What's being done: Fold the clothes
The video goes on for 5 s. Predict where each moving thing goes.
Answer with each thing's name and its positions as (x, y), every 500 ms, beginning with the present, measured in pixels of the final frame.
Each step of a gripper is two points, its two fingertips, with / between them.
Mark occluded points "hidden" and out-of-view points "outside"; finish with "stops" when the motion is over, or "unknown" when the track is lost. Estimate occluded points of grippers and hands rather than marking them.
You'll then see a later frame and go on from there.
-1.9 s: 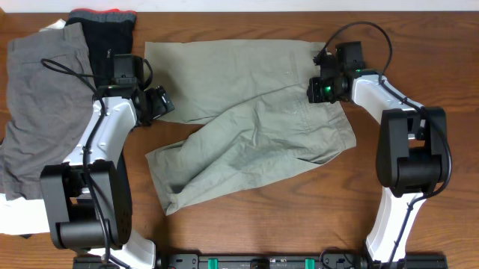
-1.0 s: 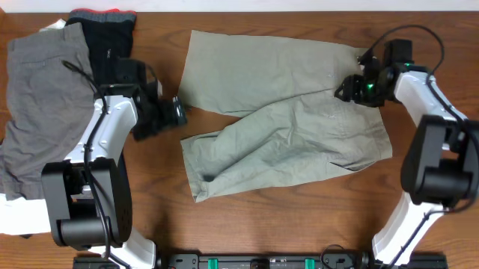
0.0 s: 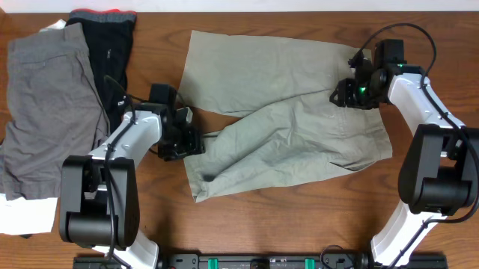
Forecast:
khaki green shorts: (282, 113) (282, 113) (282, 113) (278, 110) (269, 102) (262, 96) (261, 95) (259, 93) stops
robot's left gripper: (188, 154)/(206, 151) (185, 149)/(203, 146) (188, 147)/(201, 145) (191, 142)/(191, 142) (171, 107)/(172, 107) (164, 95)/(165, 95) (159, 87)/(159, 86) (116, 64)/(135, 62) (140, 124)/(174, 123) (150, 144)/(181, 140) (172, 143)/(179, 141)
robot's right gripper: (331, 98)/(344, 100) (331, 98)/(345, 99) (332, 97)/(346, 99) (332, 97)/(346, 99) (333, 97)/(348, 99) (328, 112)/(328, 112) (315, 125)/(315, 125) (313, 126)/(313, 126) stops

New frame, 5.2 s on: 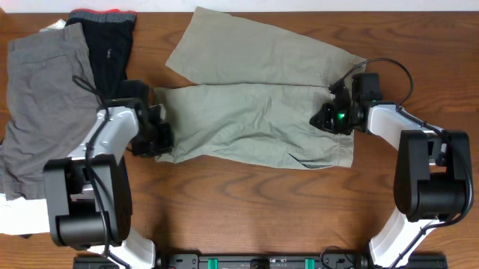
robot's left gripper: (166, 150)/(171, 149) (140, 142)/(145, 141) (156, 153)/(167, 149) (157, 161)/(171, 157) (161, 160)/(177, 157) (167, 163)/(184, 158) (174, 165)/(184, 163) (160, 163)/(161, 163) (155, 161)/(156, 161) stops
robot's right gripper: (311, 124)/(312, 125) (311, 124)/(312, 125) (314, 133)/(320, 135) (329, 128)/(351, 132) (334, 161)/(356, 170) (318, 168)/(337, 178) (318, 158)/(336, 169) (319, 159)/(336, 169) (320, 151)/(330, 155) (320, 140)/(340, 144) (327, 142)/(327, 142)

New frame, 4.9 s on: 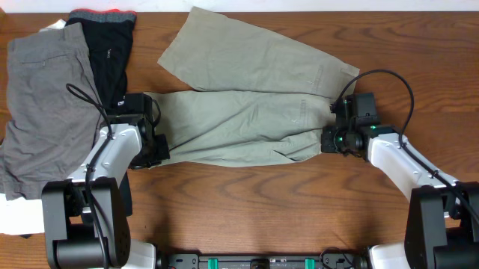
khaki green shorts: (248, 93) (259, 88) (271, 98) (272, 102) (278, 101) (284, 98) stops
robot's left gripper: (155, 160)/(156, 159) (153, 136)/(154, 136) (152, 136)/(153, 136) (160, 103)/(161, 103) (191, 56)/(192, 56) (209, 47)/(210, 47) (189, 50)/(222, 57) (177, 65)/(213, 71) (155, 80)/(193, 82) (152, 87)/(188, 88) (155, 93)/(190, 94)
robot's right gripper: (326, 140)/(326, 140) (364, 132)/(364, 132) (374, 146)/(374, 146) (390, 131)/(390, 131) (388, 113)/(388, 113) (391, 100)/(391, 100) (382, 85)/(411, 102) (351, 81)/(376, 88) (320, 107)/(320, 107) (330, 128)/(330, 128) (332, 95)/(332, 95)

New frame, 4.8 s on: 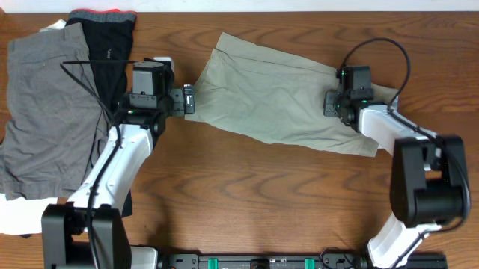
khaki green shorts: (286, 96) (285, 96) (284, 96) (283, 94) (282, 89) (281, 86) (280, 86) (280, 86) (280, 86) (280, 86) (269, 76)
robot's left gripper: (154, 91)/(190, 92) (155, 93)/(190, 94) (155, 95)/(190, 95) (155, 96)/(190, 96) (155, 96)/(190, 97) (164, 79)/(197, 79) (181, 49)/(207, 50) (199, 62)/(216, 63) (200, 65)/(207, 65) (203, 57)/(203, 57) (197, 22)/(198, 22)
robot's right gripper: (335, 100)/(335, 100) (327, 102)/(327, 102) (351, 132)/(351, 132) (365, 132)/(365, 132) (368, 92)/(368, 92) (352, 79)/(365, 80) (339, 77)/(354, 75) (342, 78)/(354, 77) stops

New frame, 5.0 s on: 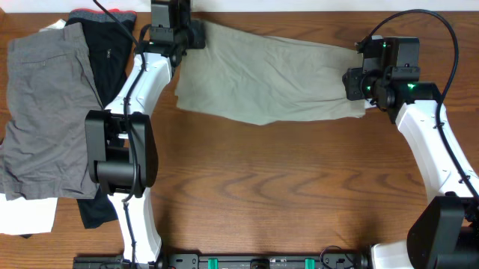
khaki green shorts: (269, 76) (265, 71) (267, 72) (268, 73) (271, 78) (275, 90) (277, 89) (277, 90) (275, 95) (272, 99) (272, 99)
robot's left gripper: (197, 22)/(198, 22) (184, 22)/(215, 24) (172, 37)/(205, 38) (159, 46)/(194, 46) (160, 65)/(194, 65) (172, 72)/(199, 76) (193, 90)/(194, 90) (193, 104)/(193, 104) (186, 135)/(187, 135) (184, 146)/(185, 146) (170, 80)/(192, 79)
robot's right gripper: (343, 78)/(356, 77) (343, 79)/(355, 78) (328, 96)/(330, 96) (314, 108)/(316, 108) (321, 125)/(321, 125) (308, 132)/(322, 134) (315, 108)/(325, 108) (317, 95)/(329, 95) (322, 94)/(337, 95) (323, 94)/(341, 94) (323, 92)/(342, 93)

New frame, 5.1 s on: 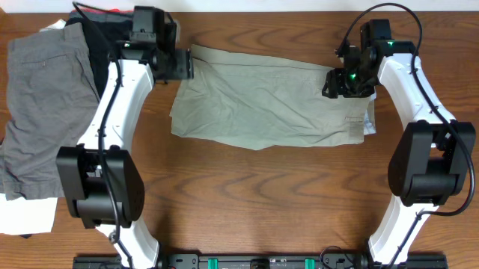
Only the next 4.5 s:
khaki green shorts: (272, 99) (272, 99) (272, 99) (272, 99) (272, 99) (278, 102) (289, 105) (283, 105) (284, 105) (287, 105)
robot's left gripper: (169, 64)/(193, 64) (193, 63)/(212, 68) (208, 84)/(209, 84) (208, 86)/(209, 86) (208, 86)/(209, 87) (212, 91)/(213, 92) (220, 96)/(221, 97) stops
robot's right gripper: (323, 92)/(342, 93) (321, 92)/(334, 92) (364, 90)/(382, 95) (359, 107)/(377, 110) (359, 106)/(370, 109) (376, 113)/(376, 113) (377, 98)/(377, 98) (328, 94)/(328, 94) (351, 97)/(356, 97) (362, 104)/(383, 107)

